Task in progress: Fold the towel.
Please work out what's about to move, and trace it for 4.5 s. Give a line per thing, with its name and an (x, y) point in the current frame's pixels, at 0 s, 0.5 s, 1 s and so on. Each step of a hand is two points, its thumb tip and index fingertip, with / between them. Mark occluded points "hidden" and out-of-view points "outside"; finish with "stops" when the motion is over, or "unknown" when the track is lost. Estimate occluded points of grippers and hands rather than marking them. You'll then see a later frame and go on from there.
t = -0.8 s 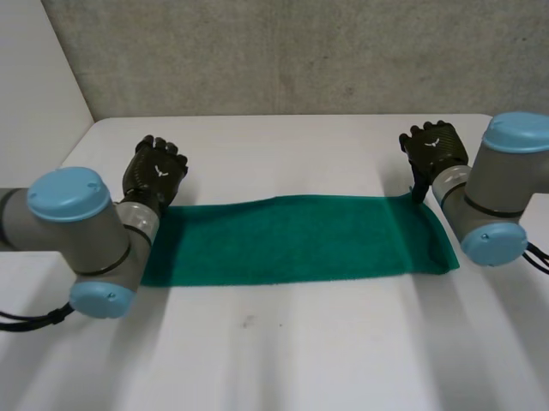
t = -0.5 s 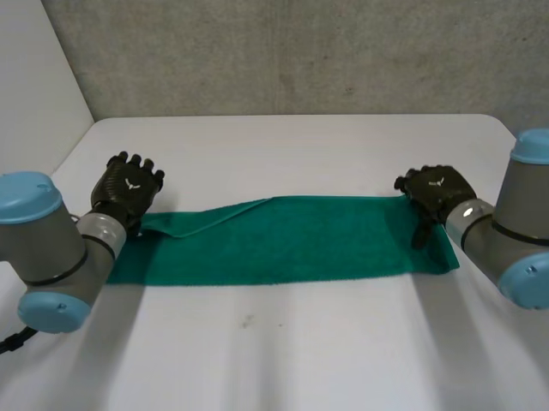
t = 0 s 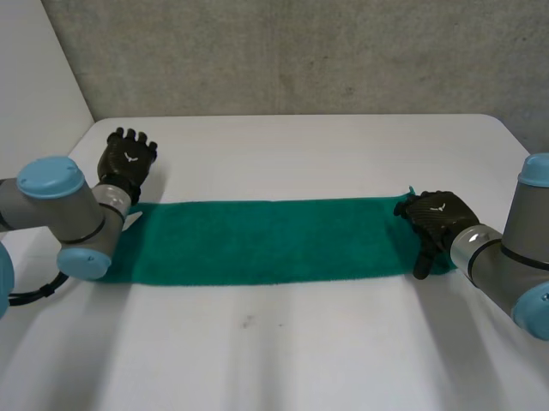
green towel: (279, 241) (279, 241) (280, 241) (329, 246) (333, 252) (304, 255) (293, 256) (276, 256) (266, 257) (268, 261)
left robot hand: (135, 199)/(154, 146) (136, 224)/(151, 157) (138, 242)/(152, 168) (138, 249)/(153, 175) (152, 246)/(169, 169) (206, 240)/(230, 161) (219, 250)/(241, 170) (190, 270)/(204, 188) (198, 279)/(207, 198) (259, 271)/(269, 193)
right robot hand: (419, 275)/(397, 212) (444, 275)/(422, 213) (457, 265)/(440, 218) outside (276, 248)/(235, 211) (324, 253)/(287, 198) (327, 267)/(291, 207) (279, 287)/(241, 237) (266, 290)/(232, 239) (308, 269)/(284, 199)

